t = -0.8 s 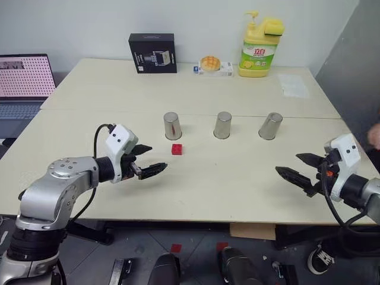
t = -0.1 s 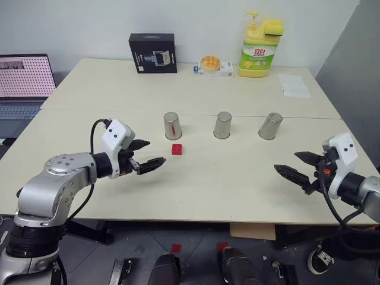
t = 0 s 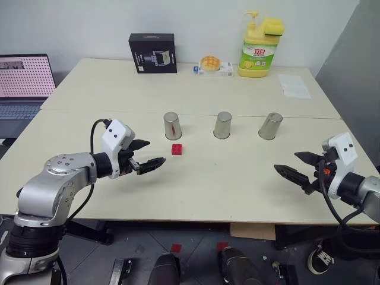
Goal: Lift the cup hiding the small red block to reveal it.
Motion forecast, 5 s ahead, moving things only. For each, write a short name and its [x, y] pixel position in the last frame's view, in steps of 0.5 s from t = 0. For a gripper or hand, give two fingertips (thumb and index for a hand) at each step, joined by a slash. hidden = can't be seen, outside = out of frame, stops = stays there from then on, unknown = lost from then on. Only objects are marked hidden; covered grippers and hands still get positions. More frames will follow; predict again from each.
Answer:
steel cup: [172, 126] [172, 126] [172, 126] [171, 121] [179, 131] [201, 131] [224, 131] [223, 131] [223, 131] [221, 131] [229, 113]
steel cup: [223, 125] [223, 125] [223, 125] [223, 125] [218, 125] [193, 125] [169, 125] stops
small red block: [177, 150] [177, 150] [177, 150] [177, 150] [177, 150] hidden hidden hidden hidden hidden [221, 135]
left gripper: [150, 142]/[166, 159] [149, 142]/[166, 158] [149, 142]/[165, 158] [150, 142]/[165, 159] [150, 141]/[165, 158] [150, 140]/[165, 158] [150, 140]/[165, 157] [162, 141]/[177, 160] [177, 143]/[192, 164] [183, 145]/[199, 166] [182, 142]/[198, 162]
right gripper: [294, 154]/[274, 165] [293, 153]/[273, 165] [292, 152]/[272, 164] [291, 152]/[271, 164] [290, 153]/[270, 165] [290, 153]/[270, 165] [290, 154]/[270, 165] [271, 145]/[251, 155] [246, 134]/[228, 143] [228, 126]/[214, 135] [237, 110]/[222, 117]
hand on the left: outside outside outside [260, 93]/[247, 92] [189, 134]/[168, 136] [212, 135]/[192, 134] [235, 136]/[216, 132] outside outside outside [368, 148]/[366, 143]
hand on the right: outside outside outside outside [329, 101]/[313, 106] [245, 113]/[233, 118] [161, 125]/[153, 129] outside outside outside outside

